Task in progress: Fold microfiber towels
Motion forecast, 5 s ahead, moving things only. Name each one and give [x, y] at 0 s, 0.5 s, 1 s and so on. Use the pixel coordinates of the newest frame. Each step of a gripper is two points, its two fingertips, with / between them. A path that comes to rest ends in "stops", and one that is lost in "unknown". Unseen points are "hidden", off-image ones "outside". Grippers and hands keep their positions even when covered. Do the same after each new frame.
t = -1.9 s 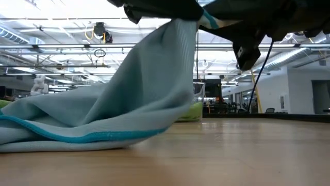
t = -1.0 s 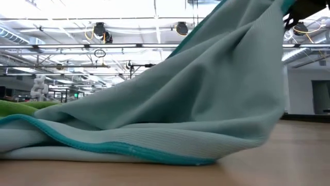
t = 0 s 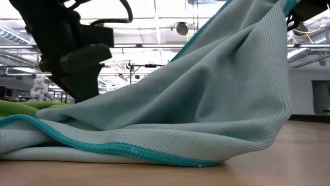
light blue microfiber towel with teal trim: [175, 103] [178, 103] [188, 106] [192, 107] [191, 107] [186, 109] [162, 103] [163, 103] [166, 104] [171, 105] [171, 105]
robot's left gripper: [88, 105]/[98, 109] [80, 116]/[90, 121] [90, 121]/[90, 121] [95, 109]/[96, 110] [89, 126]/[101, 129] [94, 122]/[94, 122] [103, 68]/[103, 68] [102, 86]/[102, 87] [101, 87]/[101, 89] [90, 108]/[89, 116] [93, 109]/[92, 113]
robot's right gripper: outside outside outside outside outside [259, 1]/[258, 2] [231, 15]/[231, 15] [229, 5]/[229, 5] [226, 10]/[226, 10] [227, 14]/[227, 14] [228, 15]/[228, 15]

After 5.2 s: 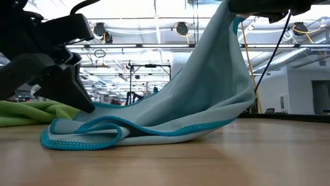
light blue microfiber towel with teal trim: [171, 105] [169, 103] [166, 101] [164, 99] [164, 99] [164, 98] [166, 92] [180, 85] [202, 75] [217, 62] [221, 80]
robot's left gripper: [93, 110]/[93, 111] [105, 43]/[105, 43] [82, 26]/[81, 26] [79, 37]/[79, 37] [78, 38]/[77, 38] [77, 40]/[77, 40] [77, 40]/[77, 40] outside outside outside [134, 21]/[134, 21]
robot's right gripper: [228, 15]/[228, 15] [227, 5]/[227, 7] [249, 32]/[246, 37] [252, 35]/[247, 40] [254, 35]/[250, 39] [255, 23]/[250, 29] [253, 15]/[249, 20] outside outside outside outside

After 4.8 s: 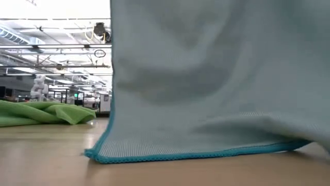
light blue microfiber towel with teal trim: [224, 70] [216, 96] [212, 96] [201, 81] [179, 68] [187, 95] [172, 103] [182, 105] [186, 108] [187, 110] [188, 110]
robot's left gripper: outside [149, 45]/[149, 45] [146, 47]/[146, 47] [138, 6]/[137, 6] outside outside [101, 49]/[101, 49] [117, 46]/[117, 46] [123, 55]/[123, 55] [126, 56]/[126, 57] [125, 59]/[125, 59]
robot's right gripper: outside [239, 22]/[239, 22] [238, 27]/[238, 28] [236, 6]/[236, 6] outside outside [226, 36]/[226, 36] [239, 38]/[239, 38] [241, 58]/[241, 58] [244, 46]/[244, 46] [244, 52]/[244, 52]

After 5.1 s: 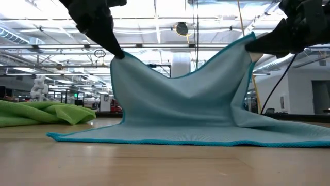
light blue microfiber towel with teal trim: [188, 111] [190, 114] [191, 115] [192, 115] [195, 116] [198, 119] [199, 120] [201, 122] [202, 123] [203, 124] [205, 126]
robot's left gripper: [123, 59]/[123, 59] [115, 70]/[115, 70] [110, 75]/[110, 75] [109, 72]/[109, 71] [104, 85]/[103, 85] [98, 89]/[98, 88] [96, 96]/[96, 95] [94, 97]/[87, 88] [90, 104]/[82, 99] [78, 126]/[65, 125] [70, 127]/[67, 127]
robot's right gripper: [244, 52]/[244, 52] [251, 53]/[251, 53] [254, 53]/[253, 53] [263, 47]/[263, 47] [262, 48]/[262, 48] [264, 54]/[264, 54] [264, 50]/[263, 52] [264, 52]/[263, 53] [264, 55]/[264, 57] [265, 58]/[264, 59] [268, 56]/[267, 57]

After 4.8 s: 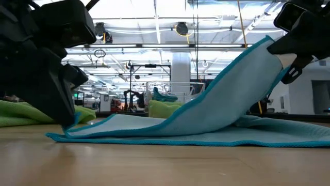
light blue microfiber towel with teal trim: [204, 125] [207, 128] [209, 131] [209, 131] [181, 129] [173, 128] [177, 127] [184, 126] [190, 125] stops
robot's left gripper: [70, 125]/[69, 125] [70, 127]/[66, 127] [70, 126]/[66, 126] [143, 105]/[143, 104] [104, 134]/[102, 136] [155, 74]/[154, 74] [147, 141]/[147, 142] [145, 143]/[144, 144] [144, 144]/[144, 145] [146, 143]/[145, 144] [147, 142]/[147, 143]
robot's right gripper: [265, 57]/[264, 59] [274, 53]/[272, 57] outside/[314, 87] [276, 100]/[269, 106] [264, 107]/[260, 110] [234, 118]/[232, 117] [219, 126]/[218, 125] [229, 124]/[229, 123] [251, 113]/[250, 113] [256, 107]/[252, 108] [245, 97]/[246, 104]

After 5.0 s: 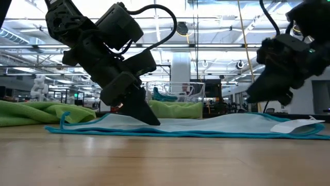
light blue microfiber towel with teal trim: [190, 127] [190, 127] [192, 127] [193, 127] [193, 128] [193, 128] [192, 129] [188, 129] [175, 129] [168, 129] [168, 129]
robot's left gripper: [147, 142]/[147, 143] [148, 141]/[148, 142] [151, 139]/[151, 140] [152, 139]/[151, 139] [151, 139]/[151, 140] [151, 139]/[151, 140] [151, 139]/[151, 140] [147, 131]/[147, 132] [177, 69]/[177, 68] [263, 98]/[266, 98] [293, 136]/[297, 137]
robot's right gripper: [245, 97]/[246, 104] [238, 112]/[243, 117] [240, 116]/[245, 120] [249, 124]/[250, 125] [265, 119]/[265, 119] [271, 112]/[274, 115] [249, 105]/[249, 108] [264, 128]/[264, 129] [247, 103]/[247, 103] [244, 112]/[244, 112] [237, 126]/[237, 126]

